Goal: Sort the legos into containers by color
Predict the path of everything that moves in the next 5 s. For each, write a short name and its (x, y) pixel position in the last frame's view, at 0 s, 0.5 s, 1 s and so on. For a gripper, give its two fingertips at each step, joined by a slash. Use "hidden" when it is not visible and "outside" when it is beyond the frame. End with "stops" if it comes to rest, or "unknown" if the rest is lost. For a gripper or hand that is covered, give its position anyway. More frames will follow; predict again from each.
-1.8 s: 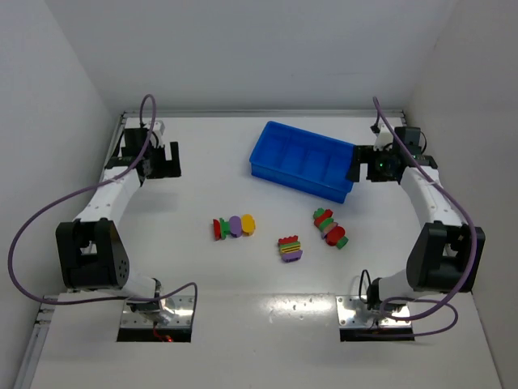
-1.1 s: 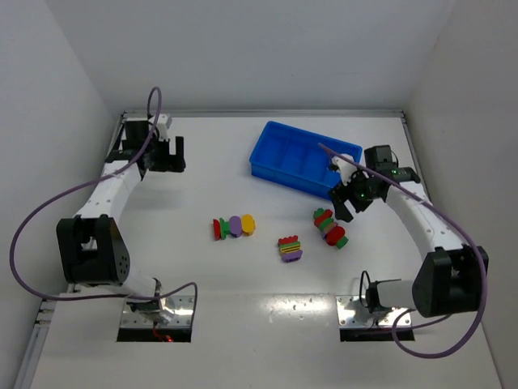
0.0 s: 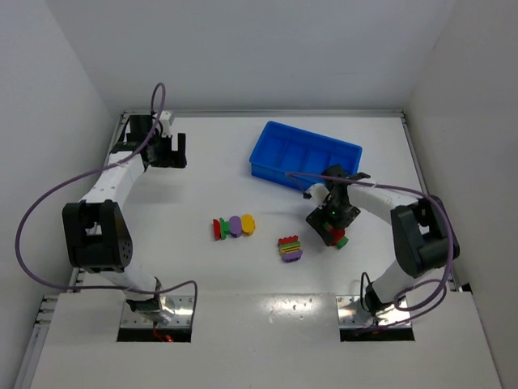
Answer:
small green lego brick: hidden hidden (303, 188) (283, 185) hidden hidden hidden hidden hidden (245, 159) (242, 161)
long red lego brick: hidden hidden (308, 194) (288, 191) (270, 188) (263, 185) (259, 182) (258, 180) (258, 179) (252, 166) (246, 164)
green lego brick: hidden hidden (312, 201) (294, 196) (276, 192) (269, 189) (265, 187) hidden hidden (256, 167) (252, 169)
purple lego brick: (329, 229) hidden hidden hidden hidden hidden hidden hidden hidden (261, 172) (256, 174)
rounded red lego brick: (335, 235) (335, 235) (327, 220) (307, 206) (291, 200) (283, 197) (279, 194) hidden hidden hidden (294, 207)
small green lego brick: (342, 241) (342, 241) (334, 225) (314, 210) hidden hidden hidden hidden hidden hidden hidden
robot's left gripper: (160, 160)/(186, 163) (160, 161)/(185, 163) (178, 164)/(200, 167) (221, 168)/(236, 171) (238, 166)/(251, 168) (246, 170)/(256, 172) (247, 174)/(257, 176) (254, 172)/(258, 173) (255, 173)/(258, 174) (242, 161)/(246, 161) (241, 161)/(245, 161)
robot's right gripper: (327, 244)/(345, 226) (329, 242)/(341, 231) (323, 227)/(335, 213) (298, 207)/(306, 190) (280, 207)/(285, 189) (277, 206)/(282, 188) (272, 199)/(278, 181) (273, 199)/(279, 181) (274, 199)/(280, 181) (282, 205)/(288, 187) (285, 210)/(292, 193)

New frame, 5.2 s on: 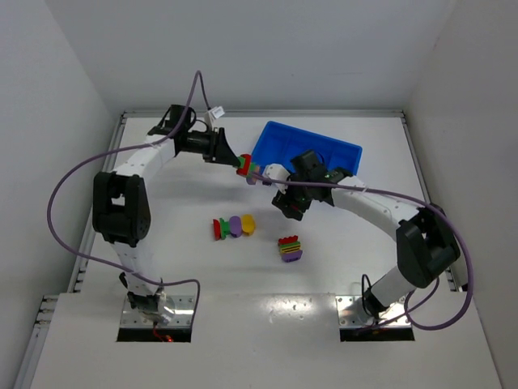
small green lego brick: (240, 162) (237, 169) (237, 173) (238, 173) (244, 173) (245, 172) (243, 168) (231, 158) (230, 160) (229, 162) (231, 169)
long red lego brick: (244, 165) (241, 172) (243, 176) (244, 176) (250, 176) (251, 176) (248, 171) (237, 160) (235, 162) (233, 164) (236, 171)
green lego brick: (250, 170) (247, 176) (249, 181) (251, 181) (257, 181) (257, 181) (257, 182) (259, 188) (267, 196) (274, 204) (272, 208)
purple lego brick: (254, 175) (251, 181) (255, 186) (257, 187) (261, 188) (262, 188) (262, 188) (264, 193) (273, 201) (280, 208) (278, 211)
rounded red lego brick: (294, 207) (286, 228) stops
robot's left gripper: (236, 163)/(240, 163) (233, 170)/(236, 171) (235, 173)/(235, 174) (237, 173)/(237, 175) (244, 174)/(243, 176) (244, 172)/(243, 173) (242, 170)/(242, 171) (230, 157)/(230, 159) (228, 155)/(230, 157) (225, 162)/(229, 164) (228, 169)/(230, 171)
robot's right gripper: (287, 215)/(293, 198) (269, 199)/(280, 178) (268, 187)/(271, 177) (263, 183)/(264, 179) (260, 181)/(260, 178) (260, 182)/(259, 179) (260, 181)/(259, 180) (263, 187)/(263, 185) (276, 199)/(279, 194) (274, 208)/(278, 199) (253, 192)/(255, 180)

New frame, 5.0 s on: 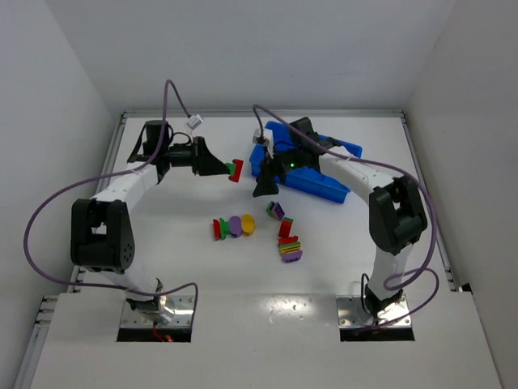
small green lego brick: (231, 169) (232, 171) (237, 173) (238, 171) (232, 152) (242, 145) (266, 132) (271, 145) stops
long red lego brick: (236, 170) (238, 174) (242, 176) (244, 178) (250, 184) (272, 176) (316, 162) (331, 168) hidden (346, 169) (340, 168)
robot's left gripper: (228, 168)/(229, 170) (231, 172)/(231, 173) (236, 173)/(236, 174) (238, 173)/(237, 174) (228, 149)/(229, 151) (237, 145)/(241, 146) (260, 132)/(267, 134) (265, 145)/(272, 147) (266, 144)/(273, 147) (267, 142)/(274, 144) (272, 136)/(279, 139)
robot's right gripper: (254, 194)/(257, 181) (249, 180)/(247, 173) (246, 178)/(244, 174) (243, 175)/(243, 173) (252, 185)/(251, 184) (274, 177)/(275, 174) (315, 163)/(322, 159) (331, 168)/(338, 166) (340, 164)/(348, 161) (336, 159)/(357, 153) (336, 155)/(357, 150)

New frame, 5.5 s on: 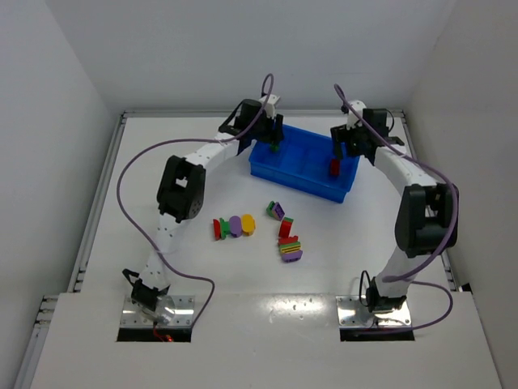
green lego brick: (272, 208) (272, 208) (272, 208) (272, 208) (272, 208) (271, 208) (270, 207) (257, 192) (253, 189) (252, 178) (252, 163)
purple lego brick: (278, 211) (278, 211) (278, 211) (278, 211) (278, 211) (277, 211) (277, 210) (263, 196) (258, 194) (265, 192) (276, 190)
robot's left gripper: (271, 132)/(283, 137) (244, 104)/(255, 115) (226, 181)/(237, 191) (215, 168)/(228, 177) (210, 166)/(223, 174) (208, 168)/(221, 176) (214, 171)/(224, 178) (238, 176)/(241, 182) (248, 182)/(249, 189) (252, 187)/(252, 191) (251, 181)/(252, 186)
robot's right gripper: (334, 152)/(356, 145) (320, 178)/(334, 163) (297, 224)/(303, 205) (281, 219)/(292, 204) (276, 219)/(287, 205) (273, 215)/(280, 205) (274, 214)/(278, 208) (259, 195)/(260, 189) (256, 194)/(257, 189) (255, 192)/(256, 188) (259, 189)/(260, 184)

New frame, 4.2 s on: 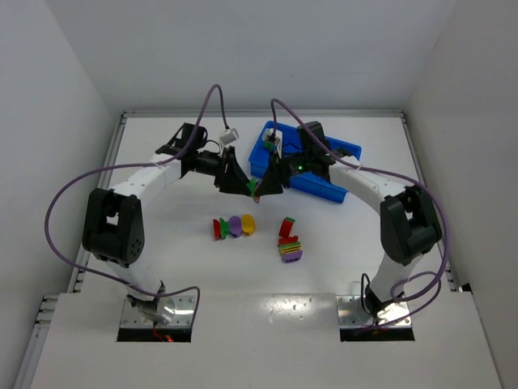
green lego brick: (253, 188) (252, 173) (251, 158) (256, 143) hidden hidden (276, 153) stops
purple lego brick: (258, 193) (269, 191) (280, 189) (292, 184) (303, 176) (313, 165) (316, 152) hidden (316, 168) stops
robot's left gripper: (251, 185)/(251, 192) (252, 187)/(252, 191) (247, 168)/(248, 173) (257, 141)/(262, 146) (269, 147)/(275, 151) (261, 140)/(275, 146) (256, 124)/(278, 130) (225, 121)/(247, 125) (230, 147)/(249, 156) (253, 186)/(274, 194) (266, 218)/(286, 228)
robot's right gripper: (255, 193)/(256, 188) (255, 193)/(256, 188) (267, 190)/(268, 185) (290, 183)/(294, 179) (306, 171)/(311, 167) (310, 165)/(316, 163) (315, 146)/(322, 144) (318, 152)/(326, 150) (310, 158)/(327, 152) (321, 143)/(341, 136) (334, 168)/(355, 161)

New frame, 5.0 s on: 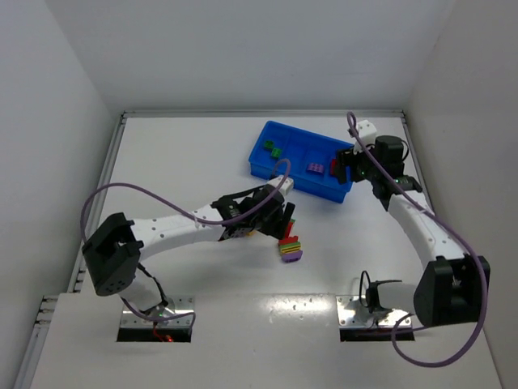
rounded red lego brick: (286, 229) hidden hidden hidden hidden hidden (291, 209) (287, 202) (288, 202) (288, 200) (287, 197)
small green lego brick: (290, 220) hidden hidden hidden hidden hidden (300, 207) (298, 201) (299, 201) (299, 199) (298, 197)
robot's left gripper: (266, 218)/(286, 228) (274, 232)/(292, 243) (283, 225)/(301, 236) (278, 219)/(296, 230) (285, 220)/(294, 227) (285, 215)/(293, 220) (283, 193)/(287, 200) (282, 200)/(284, 205) (283, 198)/(286, 203) (284, 196)/(286, 201) (282, 193)/(284, 197)
robot's right gripper: (334, 168)/(355, 161) (341, 173)/(362, 166) (341, 175)/(361, 168) (340, 178)/(361, 172) (341, 178)/(361, 172) (339, 180)/(358, 173) (315, 199)/(322, 189) (305, 194)/(306, 184) (299, 200)/(298, 190) (295, 201)/(294, 196) (295, 198)/(295, 193)

